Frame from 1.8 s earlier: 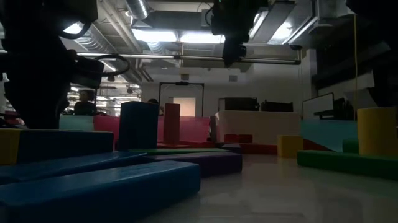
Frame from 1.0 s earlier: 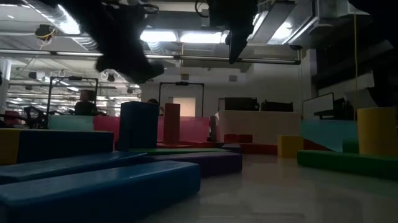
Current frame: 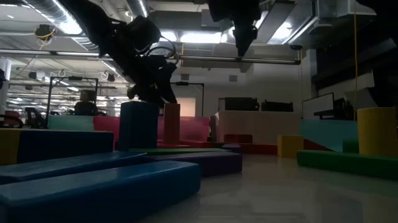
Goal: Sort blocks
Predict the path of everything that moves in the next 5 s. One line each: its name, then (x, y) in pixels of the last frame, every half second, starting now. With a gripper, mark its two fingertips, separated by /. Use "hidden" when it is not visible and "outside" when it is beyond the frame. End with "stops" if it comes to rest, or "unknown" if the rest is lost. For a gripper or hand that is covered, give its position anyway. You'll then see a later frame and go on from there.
small purple block: (231, 151) (231, 151) (231, 151) (231, 151) (225, 128) (218, 84) (228, 78) (241, 94) hidden hidden hidden
robot's left gripper: (167, 107)/(175, 103) (167, 104)/(175, 100) (165, 106)/(173, 102) (162, 109)/(170, 105) (162, 109)/(170, 106) (158, 75)/(163, 71) (143, 54)/(147, 49) (123, 70)/(127, 65) (110, 67)/(109, 58) (98, 70)/(92, 60) (102, 92)/(91, 86)
robot's right gripper: (238, 48)/(241, 56) (221, 50)/(242, 55) (213, 109)/(241, 113) (216, 145)/(245, 146) (222, 157)/(236, 157) (209, 86)/(220, 90) (222, 80)/(229, 81) (234, 95)/(239, 95) (232, 114)/(237, 114) (229, 116)/(240, 116) (224, 115)/(236, 117)

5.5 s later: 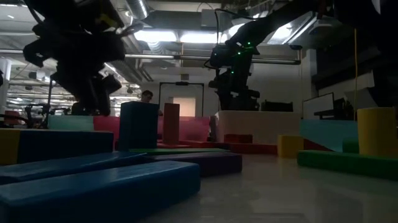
small yellow block: hidden hidden hidden (115, 138) (115, 138) (118, 134) (144, 103) (170, 72) (198, 61) (233, 90) hidden
robot's left gripper: (106, 116)/(95, 111) (103, 133)/(91, 132) (108, 141)/(96, 140) (114, 141)/(105, 141) (116, 132)/(109, 130) (123, 138)/(108, 136) (121, 145)/(113, 146) (160, 88)/(156, 86) (201, 68)/(203, 66) (233, 95)/(236, 93) (231, 99)/(236, 96)
robot's right gripper: (224, 115)/(236, 117) (224, 115)/(236, 117) (224, 115)/(236, 117) (223, 115)/(236, 117) (222, 114)/(234, 117) (222, 114)/(234, 117) (225, 92)/(236, 97) (245, 55)/(254, 63) (259, 37)/(275, 46) (266, 14)/(294, 25) (266, 60)/(302, 63)

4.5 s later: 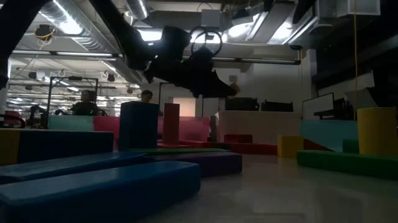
yellow cube: (290, 147) (290, 147) (290, 147) (290, 147) (290, 147) (290, 147) (290, 147) (282, 147) (276, 147) (269, 147) (268, 147)
red wedge block: (316, 148) (316, 148) (316, 148) (316, 148) (316, 148) (316, 148) (316, 148) (308, 149) (304, 149) (296, 149) (300, 149)
robot's left gripper: (233, 95)/(236, 93) (231, 99)/(236, 96) (196, 77)/(197, 74) (169, 69)/(168, 64) (159, 77)/(158, 73) stops
robot's right gripper: (266, 14)/(294, 25) (266, 60)/(302, 63) (262, 100)/(297, 97) (276, 129)/(307, 119) (314, 117)/(340, 109) (257, 117)/(291, 133) (268, 122)/(303, 132) (262, 135)/(298, 144) (259, 135)/(293, 145) (247, 130)/(280, 142) (272, 137)/(306, 143)

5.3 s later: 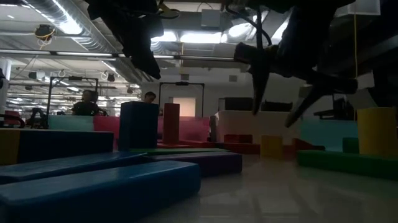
yellow cube: (272, 147) (273, 147) (273, 147) (273, 147) (273, 147) (278, 147) (270, 127) (254, 84) hidden hidden hidden
robot's left gripper: (159, 78)/(158, 73) (158, 78)/(157, 73) (158, 78)/(157, 73) (159, 78)/(158, 73) (159, 78)/(158, 73) (159, 78)/(158, 73) (148, 80)/(145, 75) (133, 69)/(126, 62) (128, 65)/(121, 56) (103, 48)/(88, 30) (62, 64)/(22, 42)
robot's right gripper: (253, 116)/(284, 127) (240, 119)/(271, 133) (243, 119)/(274, 133) (250, 123)/(286, 136) (258, 131)/(293, 142) (262, 151)/(293, 159) (258, 136)/(274, 141) (242, 79)/(253, 85) (246, 94)/(258, 99) (246, 97)/(258, 101) (240, 88)/(250, 94)

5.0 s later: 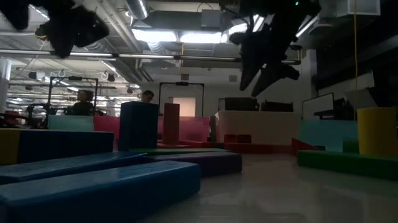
yellow rectangular block: (6, 147) (6, 147) (32, 98) (57, 50) (84, 18) (115, 13) (155, 41) (199, 77) (225, 99) hidden hidden
yellow cylinder: (377, 136) (377, 136) (377, 136) (377, 136) (377, 136) (377, 136) (378, 136) (379, 136) (383, 136) (392, 137) (394, 138)
robot's left gripper: (64, 58)/(25, 34) (51, 135)/(8, 135) (47, 154)/(22, 156) (49, 97)/(27, 87) (108, 26)/(100, 10) (125, 30)/(119, 15) (200, 24)/(204, 18) (227, 79)/(231, 75) (228, 101)/(236, 95) (227, 93)/(236, 85) (227, 83)/(236, 74)
robot's right gripper: (241, 90)/(251, 96) (232, 36)/(236, 52) (250, 49)/(246, 63) (273, 89)/(276, 100) (298, 125)/(305, 133) (314, 142)/(321, 148) (312, 142)/(319, 147) (312, 140)/(320, 147) (316, 141)/(325, 148) (329, 156)/(337, 163) (322, 161)/(330, 167)

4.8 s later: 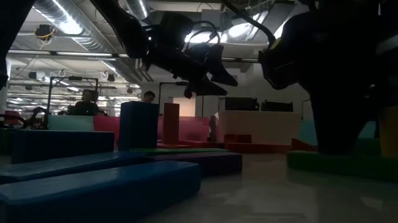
long green block: (345, 165) (341, 165) (348, 167) (350, 161) (351, 156) (351, 155) (322, 139) (220, 92) (189, 99) (184, 112) (180, 123)
robot's left gripper: (227, 91)/(236, 83) (225, 64)/(232, 53) (208, 71)/(215, 61) (207, 73)/(213, 63) (209, 70)/(214, 60) (208, 69)/(213, 58) (165, 55)/(167, 42) (116, 54)/(117, 42) (116, 55)/(116, 43) (87, 65)/(86, 56) (61, 100)/(79, 96)
robot's right gripper: (326, 161)/(334, 167) (320, 160)/(328, 167) (324, 155)/(335, 166) (313, 141)/(326, 155) (314, 151)/(325, 160) (316, 155)/(324, 160) (279, 137)/(283, 140) (189, 79)/(193, 84) (179, 87)/(183, 92) (178, 90)/(181, 94) (181, 90)/(188, 97)

